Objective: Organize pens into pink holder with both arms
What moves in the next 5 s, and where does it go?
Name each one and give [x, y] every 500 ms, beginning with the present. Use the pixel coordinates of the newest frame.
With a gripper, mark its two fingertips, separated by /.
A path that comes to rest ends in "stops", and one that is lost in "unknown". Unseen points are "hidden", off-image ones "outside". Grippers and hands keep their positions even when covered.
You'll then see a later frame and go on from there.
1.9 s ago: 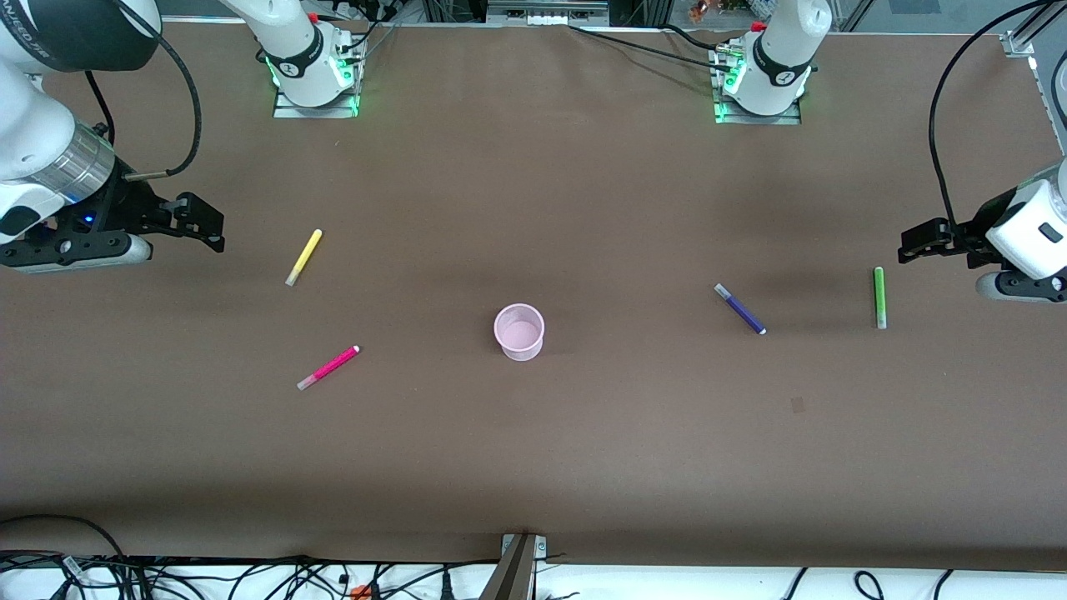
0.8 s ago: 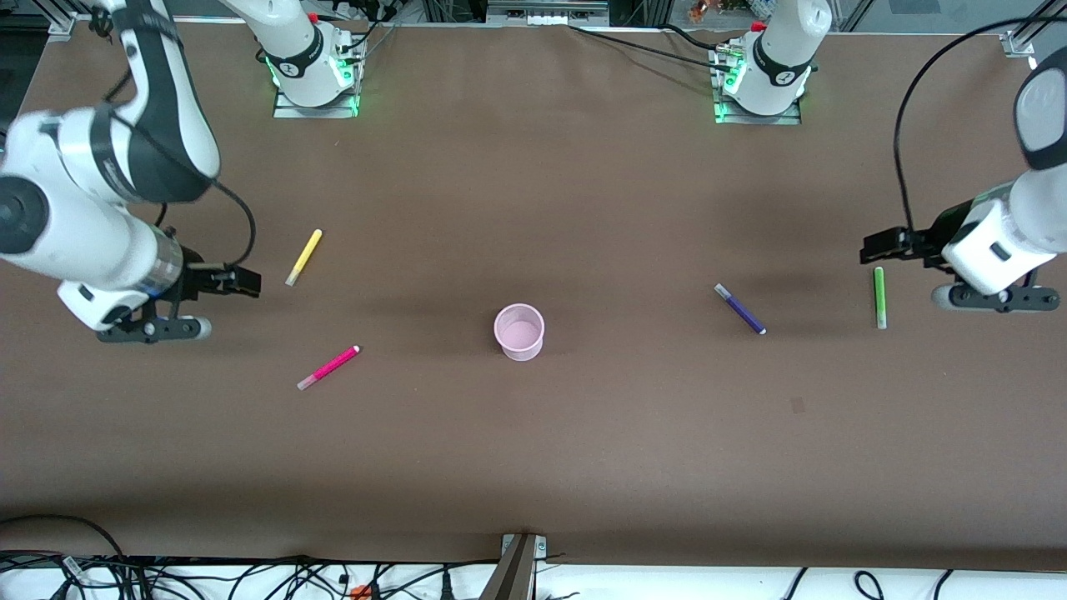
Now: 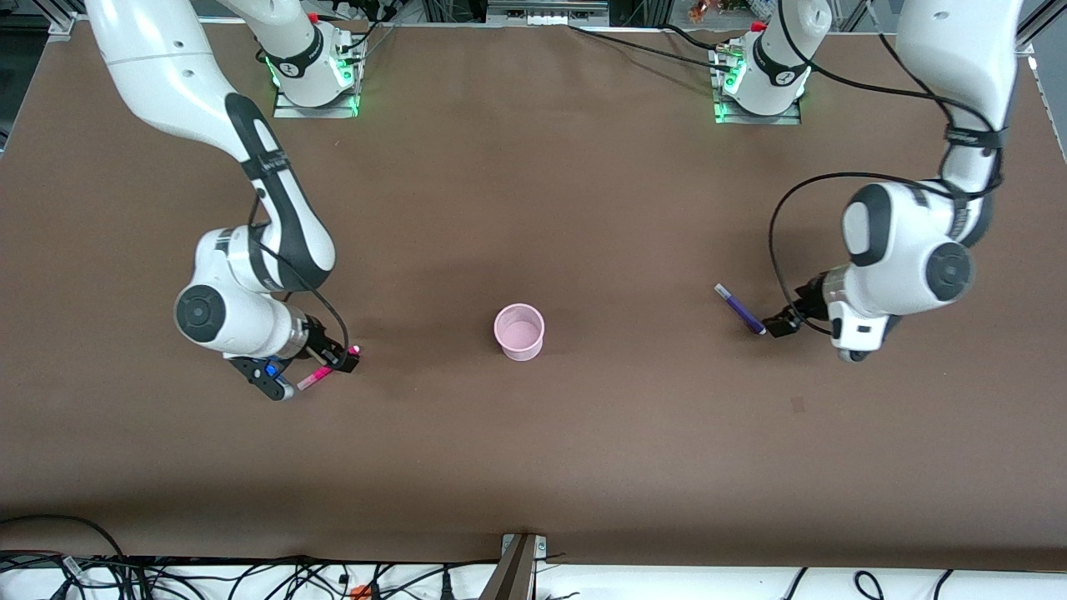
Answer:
pink pen: [328, 368] [328, 368] [328, 368] [330, 372] [366, 364] [454, 327] [486, 323] [506, 326] [523, 329] stops
purple pen: [740, 308] [740, 308] [740, 308] [740, 311] [740, 315] [750, 316] [766, 319] [783, 322] [794, 325] [731, 329] [647, 340]
robot's left gripper: [763, 324]/[793, 295] [734, 325]/[759, 297] [738, 321]/[750, 307] [741, 320]/[746, 315] [742, 325]/[747, 320] [752, 328]/[757, 322] [762, 329]/[768, 323] [799, 338]/[806, 332] [799, 340]/[806, 334] [719, 348]/[724, 339] [639, 362]/[643, 353]
robot's right gripper: [323, 333]/[353, 358] [343, 339]/[362, 361] [348, 346]/[357, 357] [350, 349]/[355, 355] [385, 339]/[390, 346] [474, 310]/[477, 319] [548, 312]/[549, 322] [558, 304]/[559, 313] [537, 305]/[539, 341] [444, 322]/[457, 365] [319, 285]/[352, 313]

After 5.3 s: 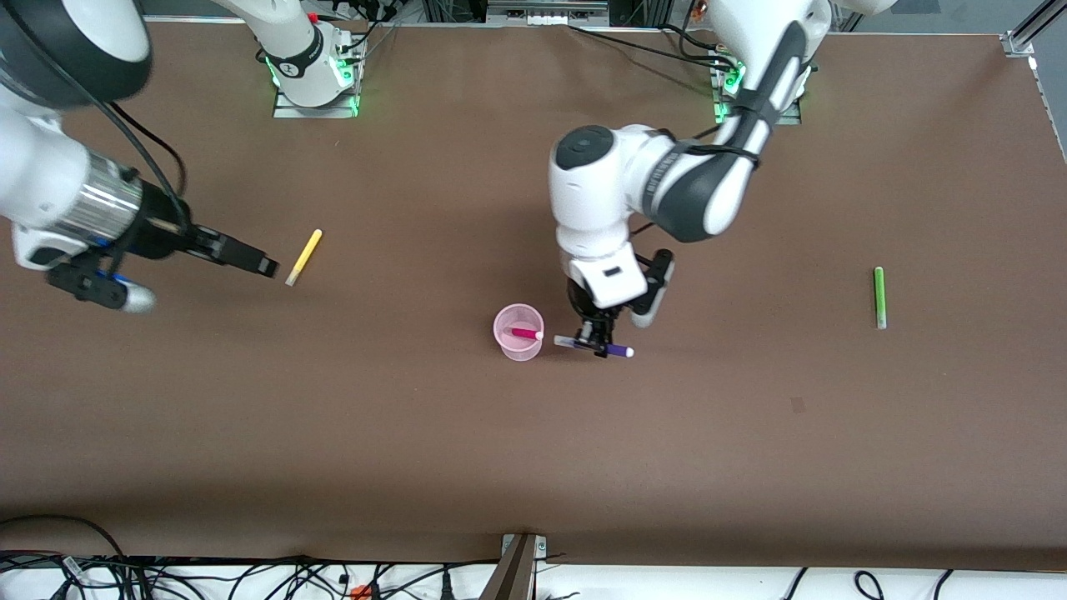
purple pen: [594, 347] [571, 343] [548, 339] [533, 337] [530, 337] stops
robot's left gripper: [599, 355]/[603, 347] [556, 340]/[562, 334] [544, 344]/[551, 339] [534, 345]/[541, 340] [531, 344]/[538, 339] [525, 348]/[541, 336] [530, 375]/[564, 345] [644, 390]/[678, 346] [782, 357]/[828, 321] [829, 309]/[887, 298] [841, 291]/[898, 287]
robot's right gripper: [230, 255]/[276, 271] [137, 215]/[194, 221] [119, 212]/[181, 218] [130, 220]/[193, 225] [148, 220]/[211, 223] stops

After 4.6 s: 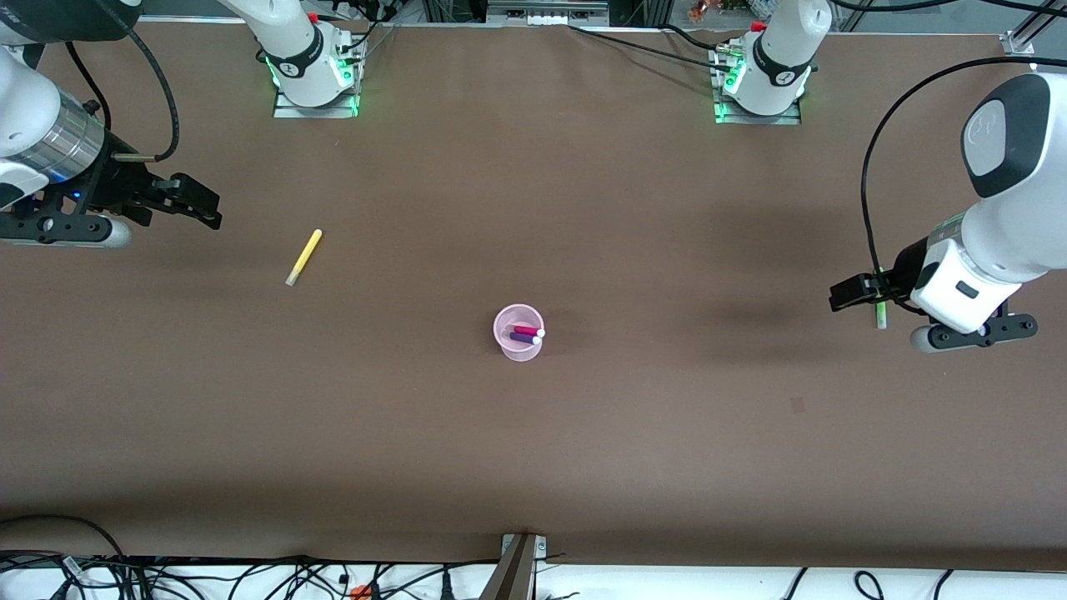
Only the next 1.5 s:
robot's left gripper: [832, 305]/[890, 297] [840, 287]/[897, 284] [844, 253]/[902, 256] [857, 255]/[917, 257]

